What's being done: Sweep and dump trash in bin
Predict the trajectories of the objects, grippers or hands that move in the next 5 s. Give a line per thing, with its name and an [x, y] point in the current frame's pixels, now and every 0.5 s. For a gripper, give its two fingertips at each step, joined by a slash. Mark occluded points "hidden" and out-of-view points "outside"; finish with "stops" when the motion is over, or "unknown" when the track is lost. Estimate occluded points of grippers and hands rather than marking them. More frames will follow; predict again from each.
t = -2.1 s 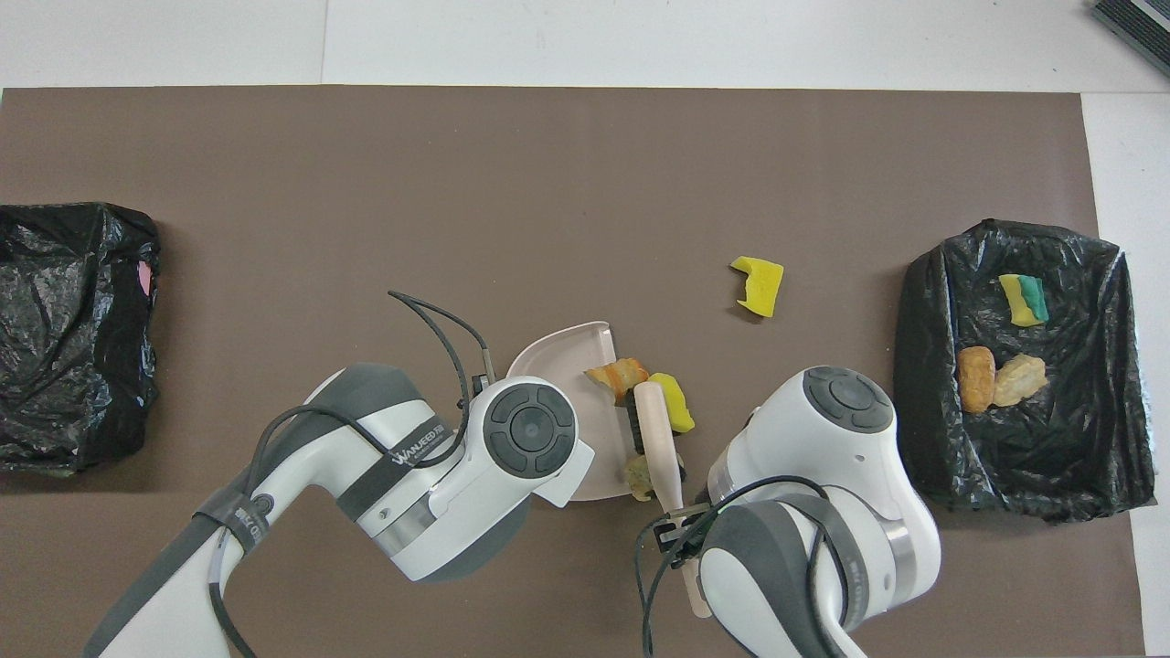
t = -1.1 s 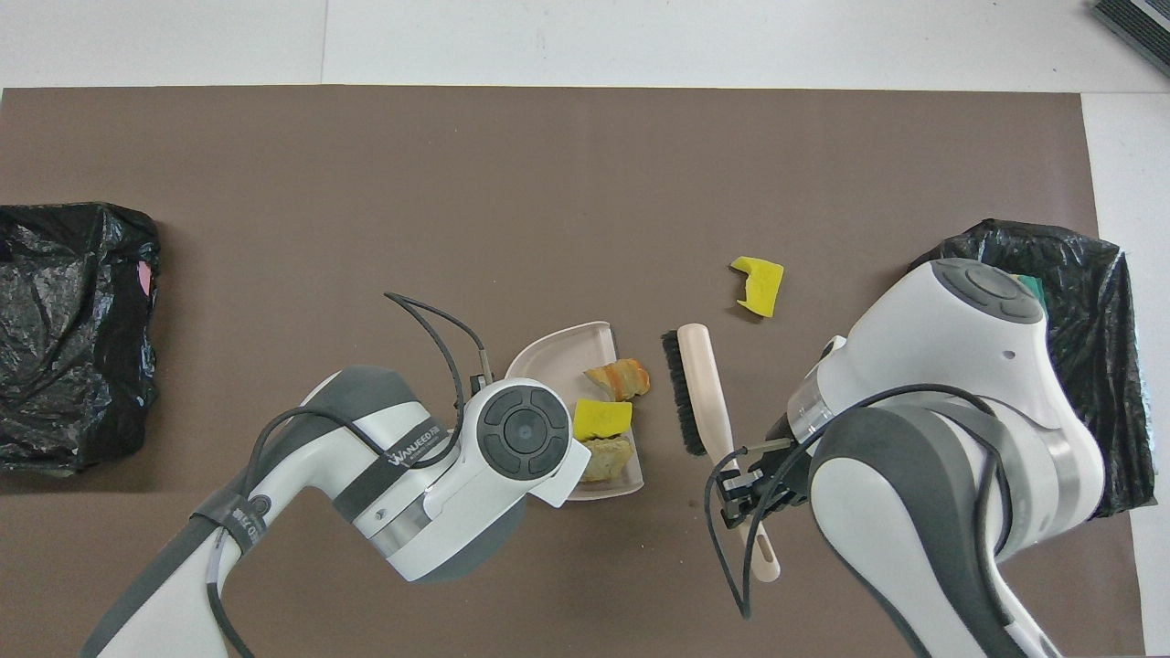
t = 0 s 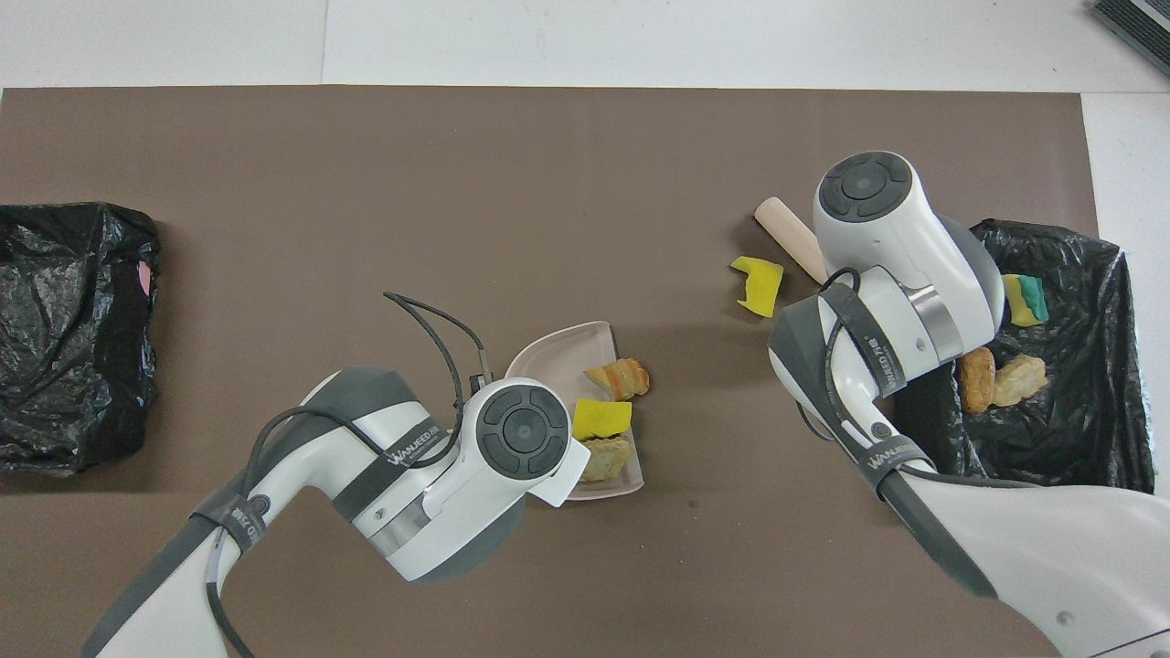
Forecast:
beige dustpan: [552, 419] [552, 419] [552, 419] [548, 416] [540, 412] [512, 389] [450, 364] [290, 354] [62, 351] [4, 343] hidden
beige hand brush: [835, 274] [749, 344] [674, 407] [645, 431] [668, 406] [687, 404] [647, 463] [616, 522] [606, 546] stops
golden croissant piece: [620, 378] [620, 378] [592, 382] [575, 383] [568, 379] [541, 358] [482, 331] [326, 315] [86, 306] [7, 301] hidden
yellow sponge piece: [601, 419] [601, 419] hidden hidden [532, 400] [502, 382] [434, 358] [270, 361] [37, 354] hidden hidden
notched yellow sponge piece: [757, 285] [693, 355] [624, 415] [595, 431] [591, 430] [563, 410] [501, 387] [353, 371] [112, 374] [14, 372] hidden
pale bread chunk: [605, 459] [605, 459] [585, 455] [571, 452] [563, 448] [530, 427] [463, 403] [314, 399] [66, 402] hidden hidden
robot's left gripper: [488, 441]/[484, 418] [488, 441]/[484, 418] [488, 441]/[484, 418] [485, 440]/[480, 417] [480, 431]/[477, 408] [447, 403]/[445, 380] [369, 372]/[369, 346] [188, 386]/[183, 358] outside outside outside
robot's right gripper: [882, 312]/[866, 324] [794, 384]/[779, 395] [708, 467]/[693, 476] [667, 497]/[650, 503] [690, 471]/[671, 475] [727, 477]/[706, 481] [666, 549]/[645, 551] [626, 606]/[605, 607] [620, 621]/[600, 622] stops

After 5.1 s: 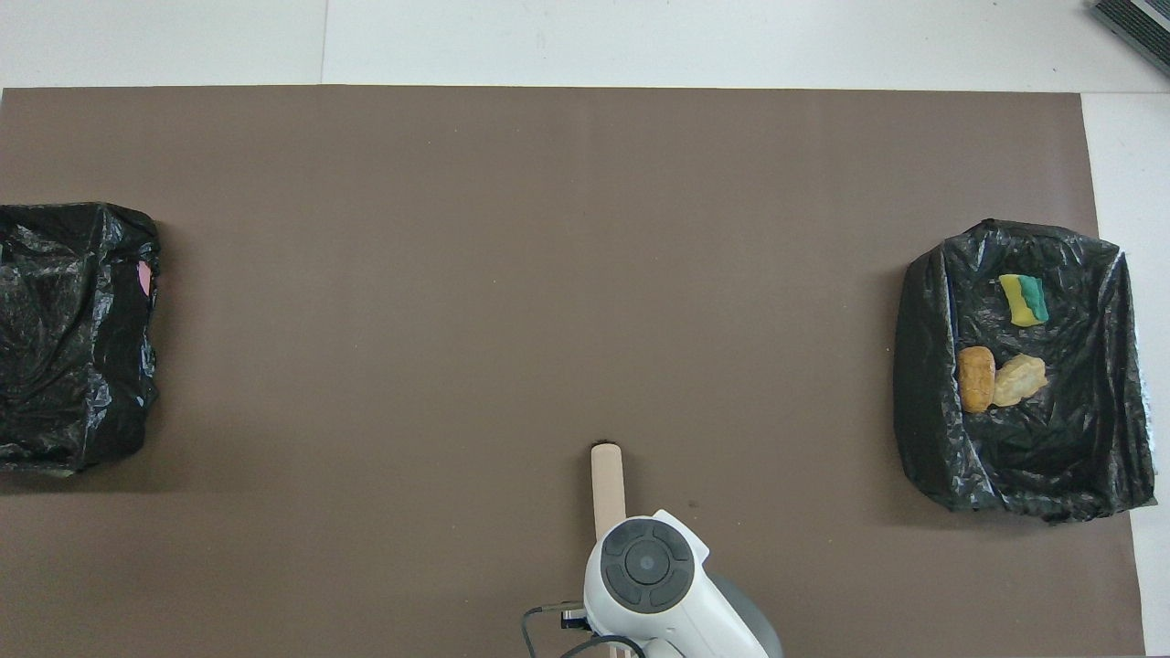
beige dustpan: hidden hidden hidden hidden hidden [74, 249] [241, 230] [394, 242] [479, 234] [546, 240] [583, 255]
notched yellow sponge piece: hidden [16, 347] [47, 336] [51, 334] [51, 334] hidden [51, 334] hidden [51, 334] stops
robot's left gripper: outside outside outside outside outside outside [164, 276]/[147, 254] [347, 295]/[325, 282] [460, 292]/[436, 287] [556, 286]/[533, 287] [596, 305]/[573, 306]
robot's right gripper: [626, 619]/[606, 620] [640, 612]/[592, 618] [656, 545]/[584, 552] [697, 441]/[624, 444] [782, 360]/[703, 365] [940, 297]/[852, 304] [1071, 303]/[969, 301] outside/[1071, 314] outside/[1073, 343] outside/[1067, 345] [1168, 348]/[1061, 345]

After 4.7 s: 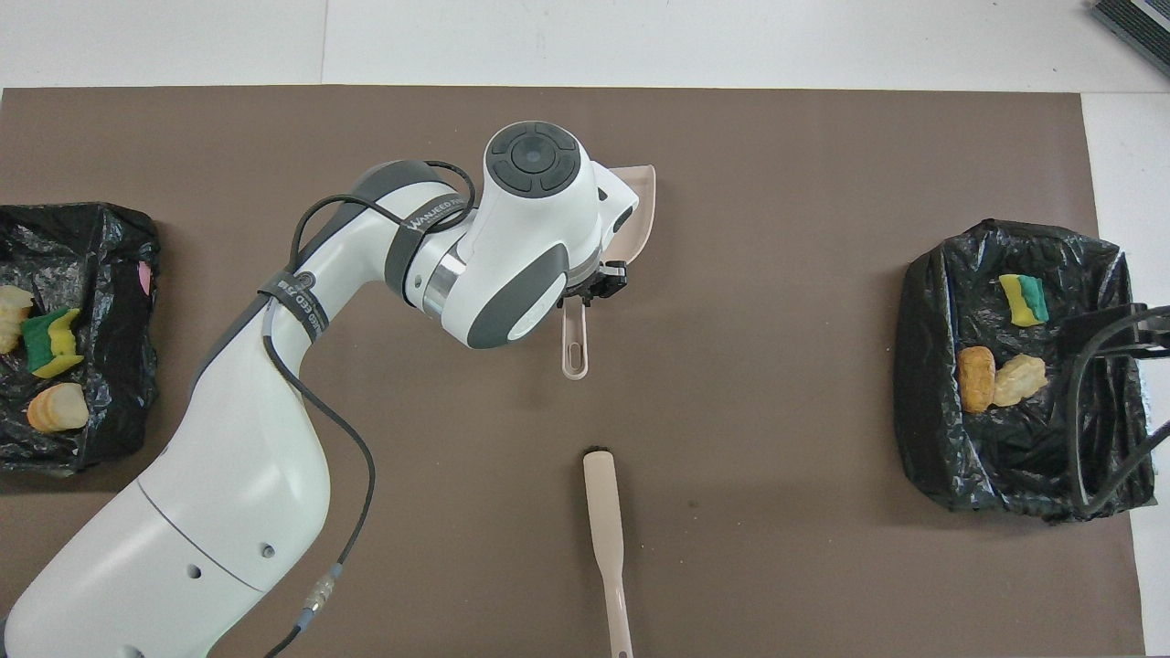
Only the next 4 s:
beige dustpan: [574, 247] [590, 261] stops
robot's left gripper: [585, 297]/[562, 298] [601, 308]/[578, 309] [621, 308]/[563, 309] [568, 306]/[494, 305] [460, 330]/[382, 324] [295, 344]/[207, 333] [153, 347]/[52, 332] [60, 336]/outside [52, 325]/outside

